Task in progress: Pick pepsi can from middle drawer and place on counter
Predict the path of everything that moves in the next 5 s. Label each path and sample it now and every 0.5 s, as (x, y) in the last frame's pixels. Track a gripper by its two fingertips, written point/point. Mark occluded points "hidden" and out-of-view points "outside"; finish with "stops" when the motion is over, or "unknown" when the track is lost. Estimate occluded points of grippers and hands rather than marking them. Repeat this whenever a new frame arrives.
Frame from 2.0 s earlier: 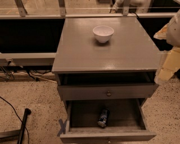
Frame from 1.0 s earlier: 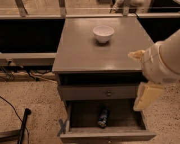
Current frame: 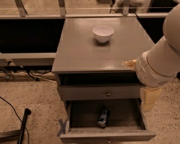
robot gripper: (122, 64)/(145, 111) (126, 75)/(159, 122) (121, 78)/(155, 122) (121, 80)/(158, 121) (122, 82)/(160, 120) (124, 84)/(161, 118) (125, 87)/(161, 118) (120, 91)/(153, 120) (113, 99)/(142, 125) (108, 105)/(136, 128) (108, 105)/(135, 127)

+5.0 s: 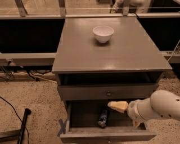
robot gripper: (108, 105)/(135, 127) (108, 107)/(129, 126) (106, 109)/(124, 126) (103, 111)/(121, 126) (103, 113)/(116, 125) (101, 113)/(114, 124) (101, 114)/(110, 122) (100, 115)/(109, 122) (99, 115)/(108, 122) stops

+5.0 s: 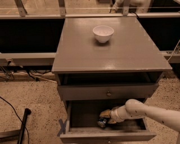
blue pepsi can: (104, 119) (105, 116) (110, 113) (118, 108) (125, 103) (129, 100) (132, 96) (128, 77) (125, 59) (130, 45) (134, 41)
robot gripper: (100, 116)/(108, 123) (102, 113)/(109, 121) (108, 111)/(114, 119) (116, 106)/(122, 114) (123, 102)/(130, 110) (127, 98)/(134, 106) (130, 95)/(137, 102) (125, 78)/(134, 84) (120, 60)/(131, 65) (124, 47)/(137, 50) (128, 42)/(141, 47)

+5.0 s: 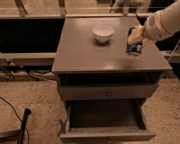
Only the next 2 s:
blue pepsi can: (134, 41) (135, 54) (134, 60) (129, 60) (127, 61)
robot gripper: (128, 42)/(141, 47) (128, 53)/(142, 57) (128, 58)/(141, 62) (122, 56)/(141, 62) (115, 51)/(148, 63)

